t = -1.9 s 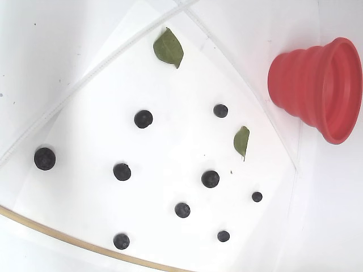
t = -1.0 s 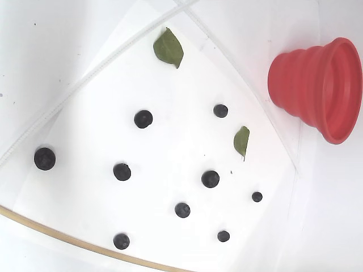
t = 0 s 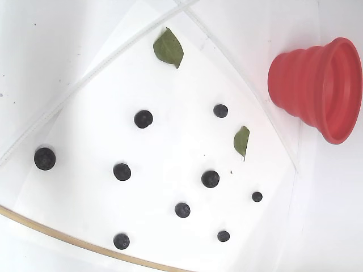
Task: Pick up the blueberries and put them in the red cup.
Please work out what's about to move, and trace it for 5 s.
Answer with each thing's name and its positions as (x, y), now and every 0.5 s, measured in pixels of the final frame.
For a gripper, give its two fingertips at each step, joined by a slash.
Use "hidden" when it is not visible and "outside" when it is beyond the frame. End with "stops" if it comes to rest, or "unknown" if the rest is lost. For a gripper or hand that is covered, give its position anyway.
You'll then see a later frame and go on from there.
black gripper with pink tips: outside outside outside outside outside outside outside (233, 265)/(252, 265) (217, 253)/(238, 252) (204, 244)/(230, 242) (192, 242)/(219, 237)

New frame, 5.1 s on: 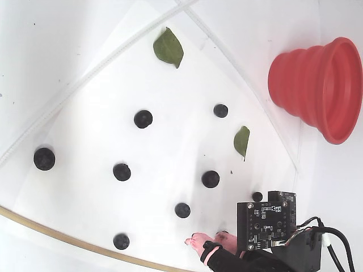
dark blueberry: (183, 210) (183, 210) (183, 210) (183, 210) (183, 210) (183, 210) (183, 210) hidden hidden (215, 200) (234, 192)
black gripper with pink tips: (189, 241)/(217, 236) (179, 232)/(207, 228) (172, 224)/(201, 220) (171, 213)/(199, 210) (168, 208)/(197, 206) (165, 207)/(193, 206) (160, 211)/(188, 209) (161, 212)/(187, 212) (166, 212)/(190, 211) (187, 201)/(210, 200) (216, 187)/(238, 187)

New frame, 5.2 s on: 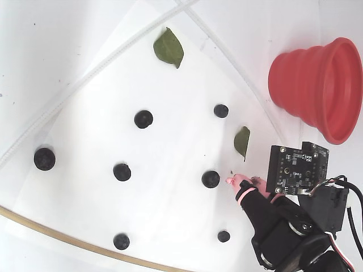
dark blueberry: (247, 186) hidden hidden hidden (358, 127) (355, 120) hidden hidden hidden hidden hidden
black gripper with pink tips: (230, 180)/(252, 181) (270, 160)/(288, 164) (302, 145)/(319, 151) (336, 128)/(346, 137) (355, 114)/(362, 124) (355, 106)/(362, 115) (359, 109)/(362, 118) (358, 125)/(362, 133) (344, 146)/(357, 152) (313, 164)/(330, 169) (282, 182)/(302, 186)

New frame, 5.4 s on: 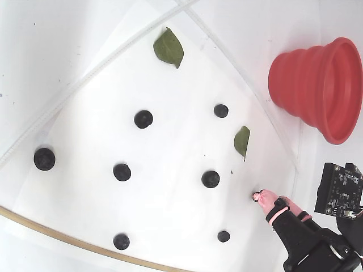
dark blueberry: (210, 179) (210, 179) (210, 179) (210, 179) (210, 179) (211, 179) (211, 179) (212, 179) (212, 179) (213, 180) (218, 182)
black gripper with pink tips: (257, 196)/(280, 199) (248, 195)/(271, 198) (239, 193)/(263, 196) (226, 189)/(251, 192) (213, 185)/(239, 188) (202, 181)/(229, 185) (200, 178)/(227, 182) (199, 175)/(225, 180) (197, 173)/(223, 178) (197, 173)/(222, 179) (202, 176)/(226, 181)

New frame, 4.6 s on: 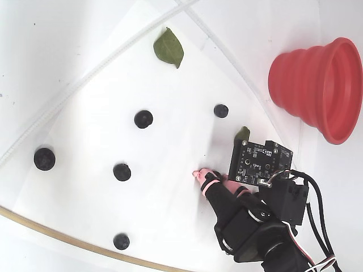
dark blueberry: (213, 180) (220, 182) (235, 184) hidden hidden hidden (355, 142) (341, 130) hidden hidden hidden
black gripper with pink tips: (197, 173)/(222, 179) (203, 177)/(227, 181) (219, 178)/(242, 182) (247, 173)/(268, 178) (279, 160)/(297, 168) (314, 144)/(329, 154) (350, 129)/(362, 139) (335, 117)/(349, 128) (345, 106)/(358, 117) (345, 106)/(360, 117) (344, 110)/(361, 121)

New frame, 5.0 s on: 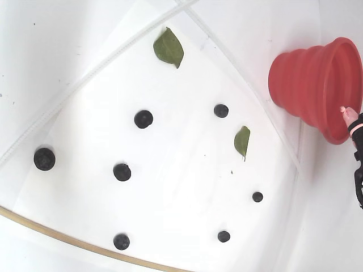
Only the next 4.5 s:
black gripper with pink tips: (344, 110)/(361, 121) (334, 114)/(352, 125) (311, 121)/(330, 130) (288, 127)/(309, 136) (282, 124)/(305, 134) (265, 120)/(290, 130) (241, 120)/(268, 128) (225, 119)/(252, 127) (219, 116)/(246, 124) (216, 109)/(242, 119)

